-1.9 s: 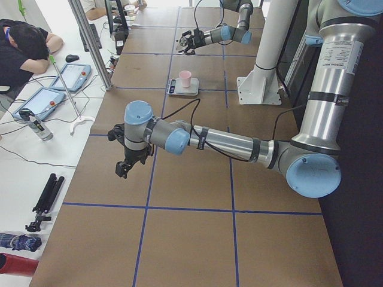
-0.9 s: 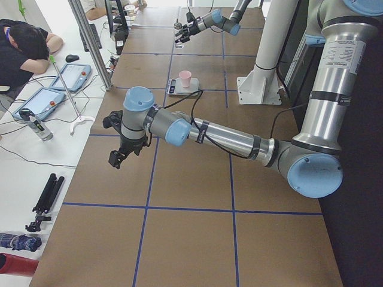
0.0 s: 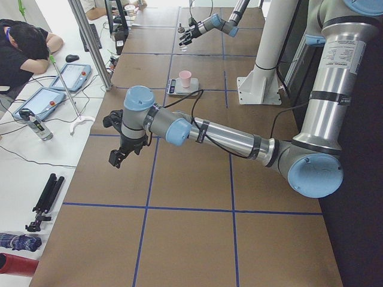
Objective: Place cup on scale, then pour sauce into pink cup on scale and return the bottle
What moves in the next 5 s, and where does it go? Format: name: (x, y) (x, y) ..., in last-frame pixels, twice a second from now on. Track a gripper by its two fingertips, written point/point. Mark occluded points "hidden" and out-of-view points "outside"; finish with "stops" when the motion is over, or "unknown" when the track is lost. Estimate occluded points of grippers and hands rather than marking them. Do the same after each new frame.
robot's right gripper: (181, 46)/(181, 41) (182, 47)/(182, 42) (182, 48)/(182, 43) (182, 48)/(182, 44) (182, 49)/(182, 45) (182, 49)/(183, 45) (183, 49)/(183, 44) (183, 49)/(183, 43) (183, 49)/(184, 43) (185, 49)/(185, 42) (189, 48)/(189, 41)

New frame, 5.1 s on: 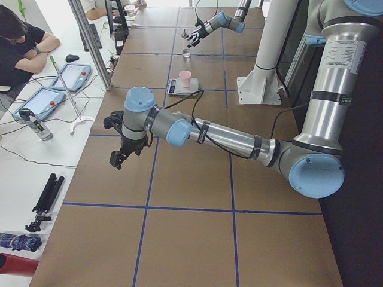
robot's left gripper: (119, 167)/(137, 155) (119, 168)/(137, 156) (119, 168)/(137, 156) (119, 168)/(137, 156) (119, 168)/(137, 156) (120, 168)/(137, 156) (120, 168)/(137, 156) (120, 168)/(138, 156) (124, 179)/(141, 165) (140, 206)/(154, 188) (148, 226)/(161, 205)
robot's right gripper: (191, 48)/(190, 41) (197, 42)/(196, 36) (200, 34)/(199, 27) (197, 27)/(196, 20) (188, 18)/(187, 11) (183, 11)/(181, 4) (182, 7)/outside (185, 5)/outside (187, 4)/outside stops

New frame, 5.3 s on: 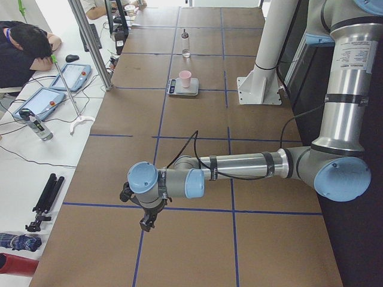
robot's left gripper: (154, 224)/(165, 204) (163, 213)/(172, 191) (167, 215)/(174, 194) (169, 217)/(176, 195) (169, 217)/(176, 195) (170, 216)/(175, 193) (171, 214)/(173, 192) (172, 213)/(174, 191) (171, 213)/(173, 191) (162, 213)/(165, 191) (160, 212)/(163, 190)

